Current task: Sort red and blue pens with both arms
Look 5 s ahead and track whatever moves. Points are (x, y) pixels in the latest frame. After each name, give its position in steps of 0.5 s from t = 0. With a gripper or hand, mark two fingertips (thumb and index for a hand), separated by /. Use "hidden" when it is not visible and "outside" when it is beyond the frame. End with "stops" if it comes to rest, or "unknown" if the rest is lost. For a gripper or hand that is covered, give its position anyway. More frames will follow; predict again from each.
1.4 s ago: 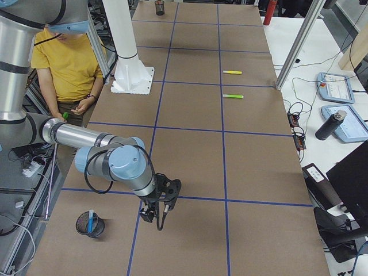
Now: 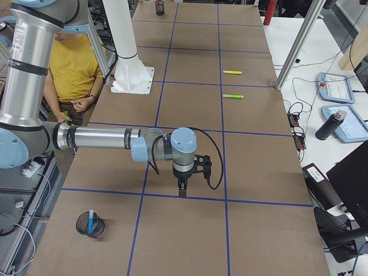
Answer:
green-handled tool: (66, 118) (68, 119) (69, 120) (70, 121) (71, 122) (73, 123) (76, 124) (77, 125) stops
hand on the left: (71, 120)/(67, 124) (72, 119)/(68, 124) (73, 119)/(69, 125) (74, 119)/(70, 125) (75, 119)/(71, 126) (77, 120)/(73, 127) (79, 121)/(75, 127) stops
hand on the right: (73, 104)/(71, 102) (73, 105)/(73, 106) (73, 105)/(75, 109) stops
robot's right gripper: (181, 176)/(181, 195) (178, 178)/(178, 198) (177, 182)/(176, 201) (176, 184)/(174, 204) (175, 185)/(174, 204) (176, 184)/(174, 204) (177, 183)/(176, 203) (179, 183)/(179, 202) stops

